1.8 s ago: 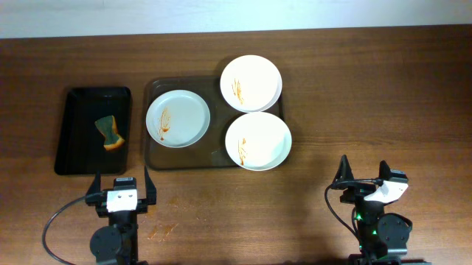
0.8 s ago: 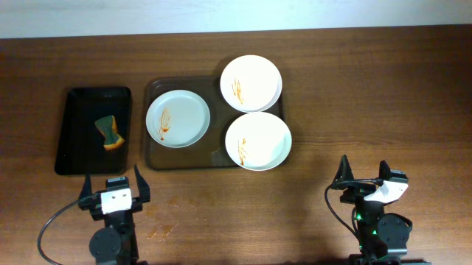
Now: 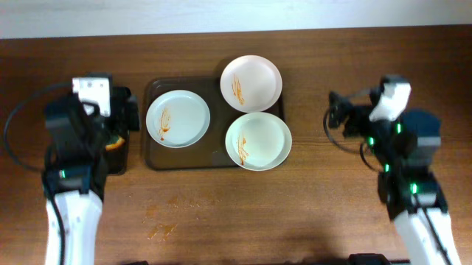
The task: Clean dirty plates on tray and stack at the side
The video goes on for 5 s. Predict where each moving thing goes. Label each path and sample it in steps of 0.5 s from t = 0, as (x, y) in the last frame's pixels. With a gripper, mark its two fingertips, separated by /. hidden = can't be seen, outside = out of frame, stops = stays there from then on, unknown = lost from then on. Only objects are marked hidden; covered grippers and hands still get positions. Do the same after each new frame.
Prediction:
green and orange sponge: (110, 132) (110, 132) (110, 132) (110, 132) (110, 133) (111, 132) (114, 125) (117, 118) (151, 127) (178, 129) (174, 110)
robot's left gripper: (89, 97)/(132, 98) (114, 76)/(149, 76) (72, 106)/(108, 88) (72, 124)/(105, 105) (72, 128)/(105, 109) (100, 132)/(108, 128) (108, 137)/(117, 133) (115, 119)/(115, 119) (165, 110)/(165, 110) (181, 125)/(181, 125) (180, 112)/(180, 112)
robot's right gripper: (331, 94)/(369, 93) (286, 54)/(318, 49) (206, 79)/(229, 77) (206, 113)/(217, 113) (206, 116)/(207, 116) (208, 117)/(208, 117) stops

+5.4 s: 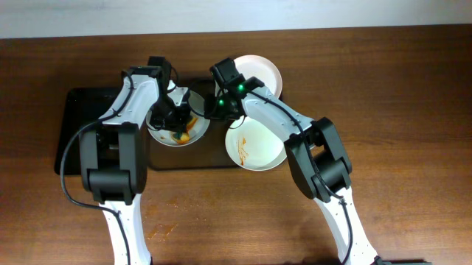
green and orange sponge: (184, 131) (174, 112) (174, 115) (178, 127) (167, 102) (179, 98) (172, 133) (177, 133) (166, 111) (155, 88) (126, 98)
light blue plate: (178, 117) (180, 112) (179, 113) (178, 115) (179, 109) (180, 116) (179, 129) (178, 119) (178, 112) (177, 116) (182, 106)
robot's left gripper: (184, 131)/(184, 131) (159, 107)/(159, 107) (178, 129)/(178, 129) (178, 127)/(178, 127) (176, 102)/(176, 102) (172, 92)/(172, 92) (179, 138)/(179, 138) (178, 130)/(178, 130) (167, 115)/(167, 115) (155, 85)/(155, 85) (127, 99)/(127, 99)

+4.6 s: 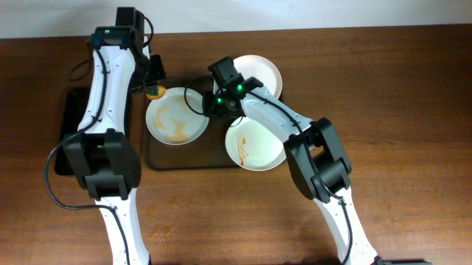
green and orange sponge: (155, 88) (119, 101) (113, 101) (114, 100) (119, 93) (135, 88) (147, 84) (153, 83) stops
light blue plate: (177, 116) (183, 104) (191, 91) (197, 87) (220, 82) (290, 91) (333, 97) stops
pale green plate: (258, 141) (256, 141) (256, 141) (256, 141) (256, 141) (256, 141) (256, 141) (256, 141) (257, 141) (255, 141) (199, 127)
robot's left gripper: (155, 85)/(155, 85) (116, 101)/(116, 101) (114, 98)/(114, 98) (114, 98)/(114, 98) (120, 91)/(120, 91) (144, 79)/(144, 79) (147, 79)/(147, 79) (153, 78)/(153, 78) stops
robot's right gripper: (204, 111)/(207, 111) (208, 99)/(209, 99) (216, 86)/(216, 85) (202, 78)/(202, 78) (251, 64)/(251, 64) (375, 80)/(375, 81) (342, 93)/(346, 94) (291, 125)/(302, 126) (284, 135)/(298, 136) (286, 143)/(286, 143) (229, 126)/(230, 126)

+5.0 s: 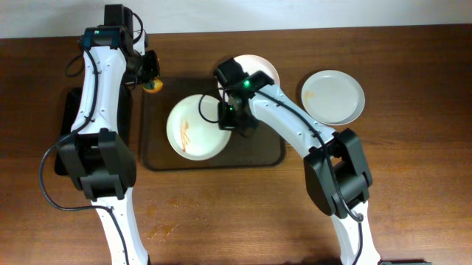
green and orange sponge: (153, 83) (153, 89) (153, 95) (165, 112) (173, 117) (169, 106) (176, 114) (170, 126) (164, 130) (168, 124) (173, 132)
pale green plate: (199, 127) (193, 129) (188, 131) (185, 125) (184, 117) (184, 114) (183, 117) (182, 122) (181, 126) stops
robot's left gripper: (153, 78)/(153, 78) (153, 82)/(153, 82) (154, 93)/(154, 93) (163, 100)/(163, 100) (178, 126)/(178, 126) (166, 99)/(166, 99) (177, 125)/(177, 125) (165, 125)/(165, 125) (190, 124)/(190, 124) (168, 121)/(168, 121) (191, 116)/(191, 116)
robot's right gripper: (229, 126)/(230, 126) (215, 127)/(229, 128) (219, 136)/(219, 136) (214, 122)/(214, 122) (214, 121)/(214, 121) (212, 119)/(213, 119) (213, 121)/(213, 121) (212, 121)/(212, 121) (214, 121)/(214, 121) (211, 123)/(211, 123) (214, 120)/(214, 120)

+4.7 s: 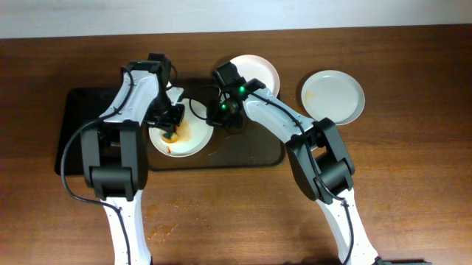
green and orange sponge: (171, 132) (174, 132) (177, 132) (169, 136) (178, 119) (151, 99) (135, 94) (135, 93) (137, 93) (137, 93) (142, 94)
pale green plate: (181, 127) (183, 125) (184, 123) (182, 127) (183, 120) (190, 122) (196, 106) (194, 108) (184, 137) stops
robot's left gripper: (176, 132)/(176, 132) (177, 115)/(177, 115) (180, 131)/(180, 131) (165, 125)/(165, 125) (187, 112)/(187, 112) (148, 92)/(148, 92) (134, 89)/(134, 89) (133, 89)/(133, 89) (135, 89)/(135, 89) stops
robot's right gripper: (211, 124)/(211, 124) (214, 120)/(214, 120) (212, 123)/(212, 123) (211, 123)/(211, 123) (213, 122)/(213, 122) (216, 125)/(216, 125) (226, 96)/(226, 96) (219, 96)/(219, 96) (201, 124)/(217, 122) (206, 121)/(214, 119) (205, 124)/(208, 123)

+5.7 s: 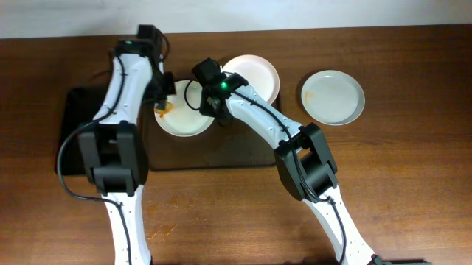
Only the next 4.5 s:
green and orange sponge: (164, 105) (170, 111) (176, 104) (182, 100) (171, 106) (157, 91) (150, 78) stops
pale green plate: (184, 108) (186, 106) (187, 105) (189, 105) (187, 108) (185, 111) (199, 102) (216, 87) (232, 87) (294, 87)
robot's left gripper: (161, 99)/(161, 99) (169, 120)/(169, 120) (164, 83)/(164, 83) (179, 95)/(179, 95) (167, 96)/(167, 96) (152, 75)/(152, 75) stops
robot's right gripper: (215, 110)/(216, 110) (216, 110)/(216, 110) (216, 110)/(216, 110) (217, 110)/(218, 110) (216, 113)/(216, 113) (216, 114)/(221, 115) (234, 108)/(235, 108) (235, 80)/(236, 80) (234, 83)/(234, 83) (344, 80)/(345, 80)

